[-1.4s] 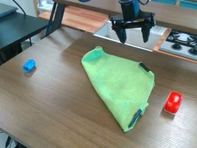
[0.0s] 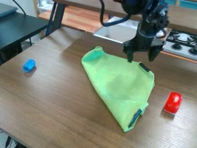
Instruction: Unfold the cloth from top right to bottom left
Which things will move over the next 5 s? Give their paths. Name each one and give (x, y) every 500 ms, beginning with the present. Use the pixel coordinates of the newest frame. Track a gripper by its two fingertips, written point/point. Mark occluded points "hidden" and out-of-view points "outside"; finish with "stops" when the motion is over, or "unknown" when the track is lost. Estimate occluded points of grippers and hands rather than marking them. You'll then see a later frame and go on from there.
green cloth: (121, 83) (121, 83) (123, 83) (124, 84) (124, 84) (124, 84) (126, 84) (131, 85) (132, 86) (132, 88) (122, 87)
black robot gripper: (130, 62)/(151, 61) (129, 73)/(149, 73) (130, 77)/(149, 76) (133, 74)/(152, 73) (141, 69)/(160, 67) (146, 72)/(163, 71) (151, 71)/(160, 71) (158, 70)/(163, 69) (139, 70)/(144, 70) (114, 72)/(119, 71) (88, 66)/(93, 65)

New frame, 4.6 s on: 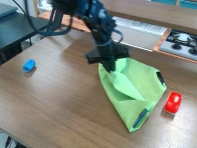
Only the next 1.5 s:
green cloth: (132, 89) (120, 87) (111, 90) (105, 90)
black robot gripper: (109, 72)/(114, 71) (83, 65)/(88, 64) (69, 67)/(73, 66) (56, 74)/(61, 73)

